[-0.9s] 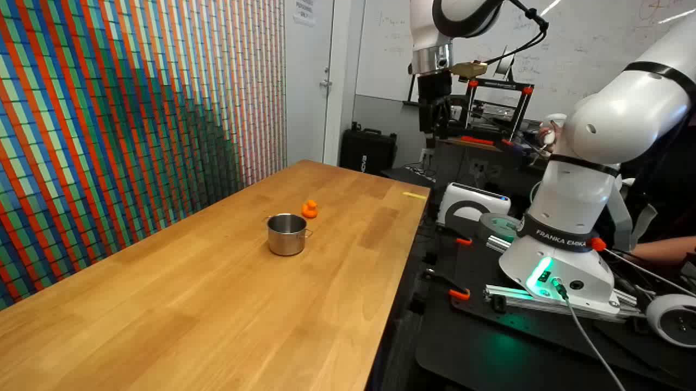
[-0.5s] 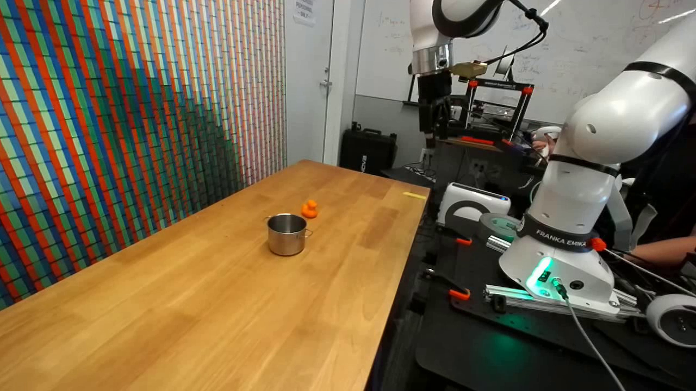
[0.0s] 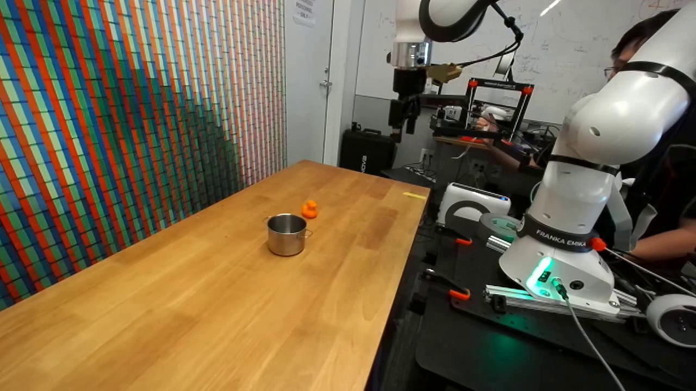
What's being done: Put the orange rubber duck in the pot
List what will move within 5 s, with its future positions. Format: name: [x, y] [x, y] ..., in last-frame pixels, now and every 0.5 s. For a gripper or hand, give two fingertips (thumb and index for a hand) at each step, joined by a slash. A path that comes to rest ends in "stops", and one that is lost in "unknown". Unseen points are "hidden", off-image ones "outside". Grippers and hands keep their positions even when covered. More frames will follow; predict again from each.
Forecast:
orange rubber duck: [310, 210] [310, 210] [310, 210] [310, 210] [310, 210] [310, 210] [311, 209] [310, 197] [303, 183] [300, 184] [296, 214]
operator's hand: [488, 115]/[478, 119] [448, 135]/[439, 139] [436, 153]/[426, 158] [440, 159]/[430, 165] [454, 159]/[444, 165] [462, 154]/[451, 160] [463, 156]/[452, 162] [471, 131]/[461, 137] [473, 127]/[462, 132] [465, 136]/[452, 141] [455, 133]/[443, 140]
gripper: [411, 133]/[399, 142] [349, 139]/[334, 148] [320, 170]/[304, 181] [313, 204]/[297, 217] [318, 208]/[302, 222] [322, 204]/[306, 218] [319, 205]/[307, 214] [319, 205]/[312, 210] [308, 177]/[300, 181] [310, 185]/[302, 189] [308, 213]/[300, 218]

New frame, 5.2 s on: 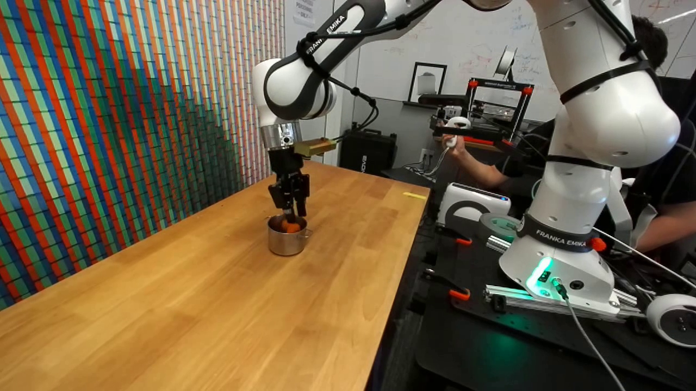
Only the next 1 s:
operator's hand: [456, 129]/[443, 137] [477, 114]/[465, 121] [485, 112]/[473, 119]
gripper: [303, 216]/[293, 222] [300, 191]/[283, 202] [317, 158]/[304, 171]

